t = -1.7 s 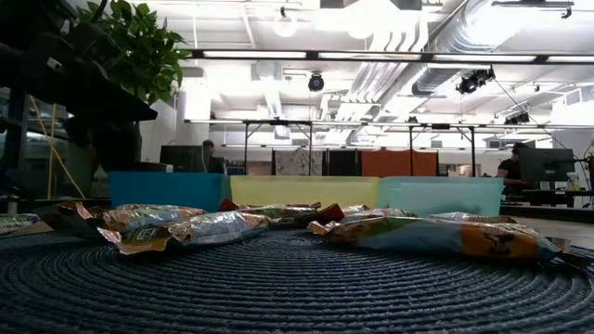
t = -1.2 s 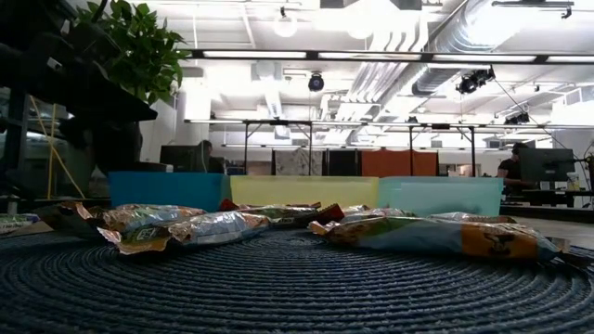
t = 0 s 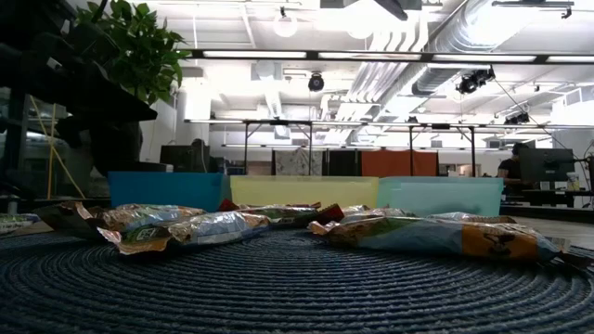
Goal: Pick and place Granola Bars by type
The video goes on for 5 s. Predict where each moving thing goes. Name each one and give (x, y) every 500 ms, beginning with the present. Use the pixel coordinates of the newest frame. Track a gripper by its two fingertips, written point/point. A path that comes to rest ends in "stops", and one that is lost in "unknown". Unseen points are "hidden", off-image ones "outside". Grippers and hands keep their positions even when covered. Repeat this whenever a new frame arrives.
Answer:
silver granola bar: (386, 2) (405, 28) (417, 78) (425, 145) (444, 185) (449, 209) stops
robot's right gripper: outside/(378, 0) (390, 15)/(391, 17) (408, 69)/(409, 70) (421, 154)/(423, 154) (443, 187)/(444, 187) (438, 186)/(438, 187) (385, 115)/(384, 120) (365, 42)/(360, 51) (391, 56)/(383, 65) (398, 88)/(393, 97) (413, 54)/(413, 55)

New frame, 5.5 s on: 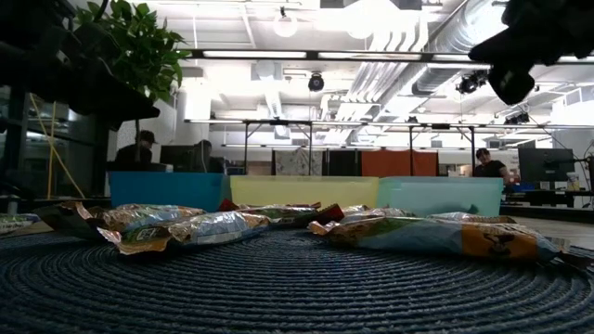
robot's left gripper: (160, 116)/(153, 109) (166, 108)/(162, 98) (156, 76)/(153, 63) (120, 27)/(121, 8) (100, 50)/(111, 34) (93, 16)/outside outside outside/(5, 37) outside outside outside
robot's right gripper: (470, 57)/(470, 57) (475, 75)/(475, 75) (473, 81)/(473, 81) (471, 85)/(471, 85) (473, 94)/(473, 94) stops

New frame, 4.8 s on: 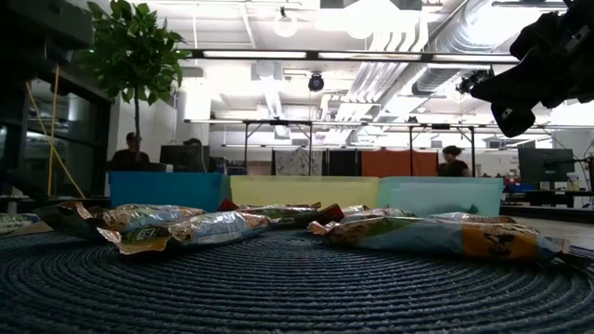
green and silver granola bar: (11, 224) (11, 224) (11, 224) (11, 224) (11, 224) (11, 224) (11, 224) (9, 223) (39, 181) (156, 109) (274, 36)
robot's left gripper: outside outside outside outside outside outside outside outside (8, 200)/(24, 196) (143, 110)/(151, 104) (299, 35)/(302, 26)

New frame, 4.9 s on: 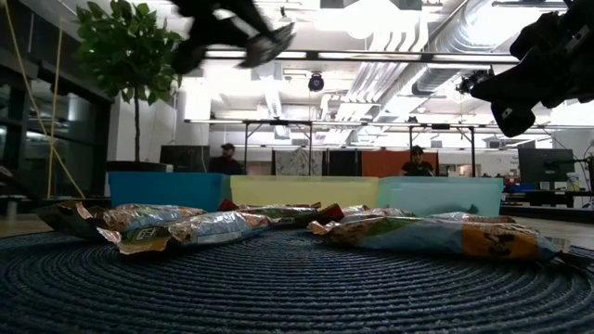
green and silver granola bar: (266, 46) (308, 6) (332, 21) (360, 29) (382, 35) (400, 97) (416, 141) (420, 150) (421, 153) (430, 165) (447, 202)
robot's left gripper: (277, 53)/(282, 45) outside (327, 22)/(327, 16) (367, 45)/(369, 41) (385, 36)/(388, 32) (401, 105)/(404, 103) (417, 147)/(420, 146) (417, 160)/(420, 159) (420, 159)/(422, 159) (420, 159)/(426, 157) (414, 161)/(422, 159)

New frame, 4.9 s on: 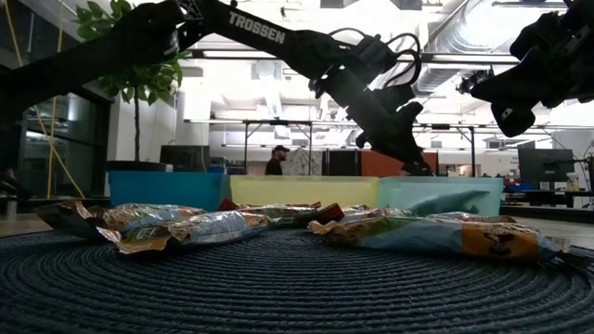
robot's left gripper: (415, 160)/(423, 159) (402, 156)/(409, 153) (382, 101)/(388, 95) (345, 60)/(350, 52) (303, 7)/outside outside outside outside outside (411, 113)/(388, 112) (437, 116)/(420, 111)
robot's right gripper: (473, 93)/(473, 93) (473, 93)/(473, 93) (473, 93)/(473, 93) (473, 93)/(473, 93) (473, 93)/(473, 93) (473, 93)/(473, 93) (473, 93)/(473, 93) (473, 93)/(473, 93) (473, 97)/(473, 97) (472, 106)/(472, 106) (472, 111)/(472, 111)

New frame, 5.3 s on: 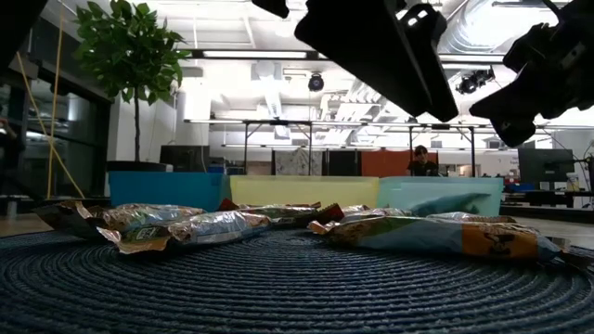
blue and orange granola bar: (442, 237) (441, 237) (440, 238) (443, 237) (438, 235) (448, 210) (462, 180) (468, 103) (413, 35) hidden hidden
robot's left gripper: (447, 114)/(418, 106) (423, 227)/(397, 241) (428, 243)/(402, 260) (425, 254)/(407, 262) (417, 256)/(406, 257) (421, 254)/(412, 255) (450, 210)/(445, 206) (457, 121)/(454, 101) outside outside outside

